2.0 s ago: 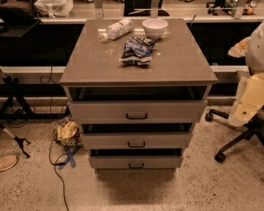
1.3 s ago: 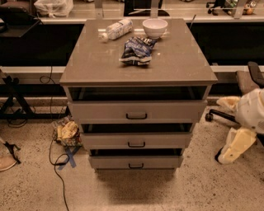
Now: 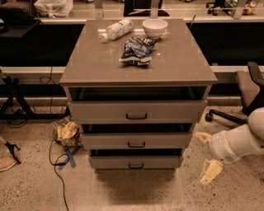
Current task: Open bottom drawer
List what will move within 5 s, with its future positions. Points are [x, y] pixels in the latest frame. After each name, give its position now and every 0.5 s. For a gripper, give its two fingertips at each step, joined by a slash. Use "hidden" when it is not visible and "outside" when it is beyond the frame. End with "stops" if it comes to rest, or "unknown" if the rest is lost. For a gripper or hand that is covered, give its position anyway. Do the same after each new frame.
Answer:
robot gripper with yellow fingers: [194, 135]/[202, 183] [176, 150]/[185, 193] [167, 154]/[176, 195] [168, 153]/[176, 195] [170, 153]/[176, 192] [171, 153]/[175, 189] [169, 154]/[172, 189] [165, 156]/[169, 190] [159, 155]/[162, 189] [159, 153]/[160, 188] [157, 152]/[159, 185]

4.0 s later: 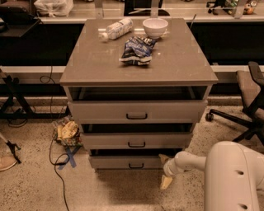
robot gripper with yellow fingers: [159, 155]/[162, 189] [159, 153]/[160, 188] [157, 152]/[159, 185] [156, 150]/[158, 182] [157, 150]/[158, 180] [156, 151]/[157, 174] [156, 154]/[156, 167] [157, 160]/[158, 171] stops

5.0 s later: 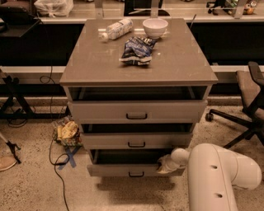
grey drawer with black handle: [136, 164] [136, 163] [136, 163] [136, 163] [136, 164] [136, 170] [136, 172] [136, 173] [136, 174] stops
robot gripper with yellow fingers: [158, 160]/[158, 171] [158, 160]/[159, 179] [159, 159]/[160, 187] [159, 159]/[160, 191] [158, 162]/[159, 186] [160, 172]/[160, 188] [161, 176]/[161, 189] [161, 178]/[161, 191] [162, 180]/[161, 192] [162, 184]/[162, 197] [162, 185]/[162, 197]

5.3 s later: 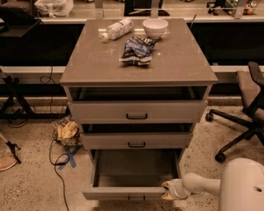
grey drawer with black handle: [137, 176] [137, 176] [137, 176] [137, 176] [137, 178] [137, 180] [137, 183] stops
robot gripper with yellow fingers: [162, 185]/[162, 197] [162, 182]/[164, 202] [163, 180]/[166, 208] [163, 181]/[167, 209] [161, 185]/[165, 209] [161, 193]/[163, 209] [162, 199]/[163, 209] [162, 199]/[163, 209] [162, 199]/[163, 209] [162, 195]/[164, 209] [165, 182]/[169, 209]

